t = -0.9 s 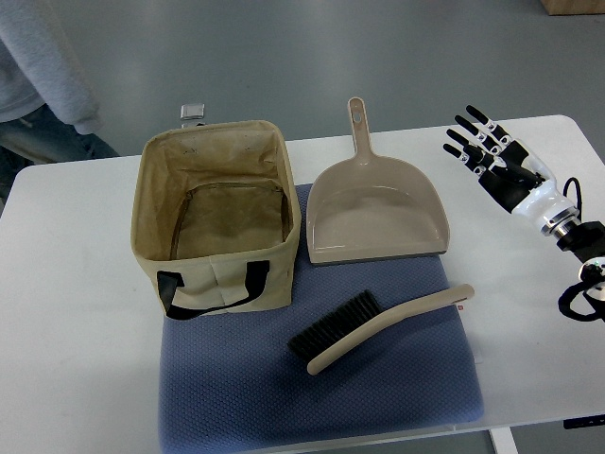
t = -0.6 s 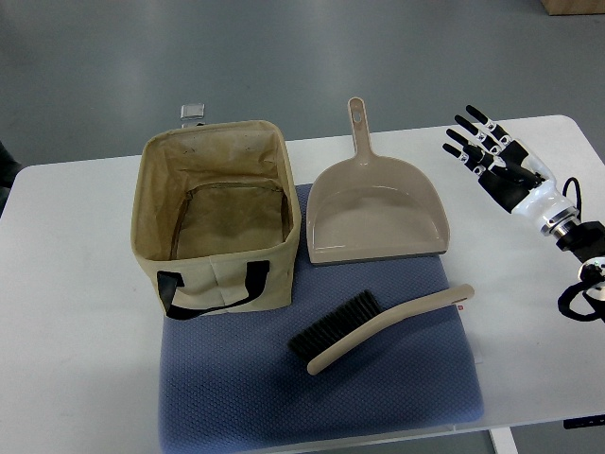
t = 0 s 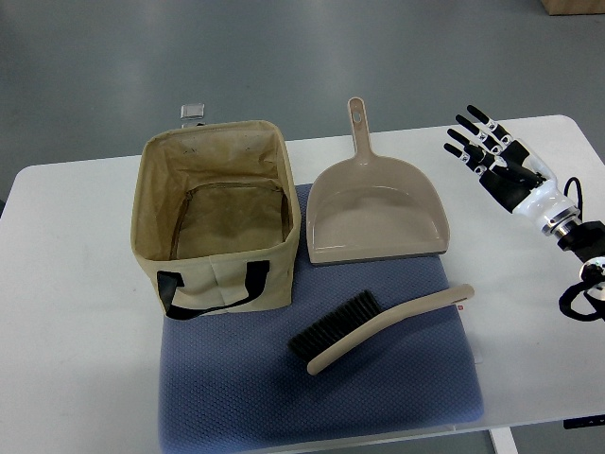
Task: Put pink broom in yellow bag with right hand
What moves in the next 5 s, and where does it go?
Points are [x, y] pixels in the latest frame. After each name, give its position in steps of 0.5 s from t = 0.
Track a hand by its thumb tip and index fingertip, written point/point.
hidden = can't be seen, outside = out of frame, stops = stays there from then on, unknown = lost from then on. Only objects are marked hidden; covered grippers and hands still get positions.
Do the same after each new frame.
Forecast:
pink broom with black bristles: [374, 327] [374, 327] [374, 327] [374, 327] [374, 327] [374, 327] [375, 327] [375, 327] [385, 272] [398, 202] [376, 101]
white and black robot hand: [468, 148]/[470, 107] [474, 145]/[475, 104] [481, 143]/[484, 101] [462, 173]/[455, 115] [428, 265]/[390, 193] [435, 323]/[383, 272] [427, 322]/[388, 285] [419, 320]/[394, 298] [430, 259]/[410, 243] [447, 183]/[430, 170] [432, 78]/[414, 64]

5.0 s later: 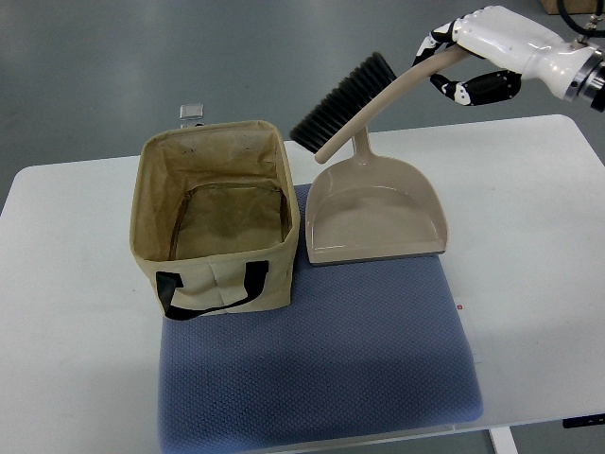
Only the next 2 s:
pink broom with black bristles: [376, 100] [303, 149] [244, 182] [234, 189] [233, 190]
white and black robot hand: [432, 78]/[414, 63] [353, 112]/[328, 91] [339, 130]/[302, 60] [399, 128]/[411, 58] [431, 135]/[453, 90]

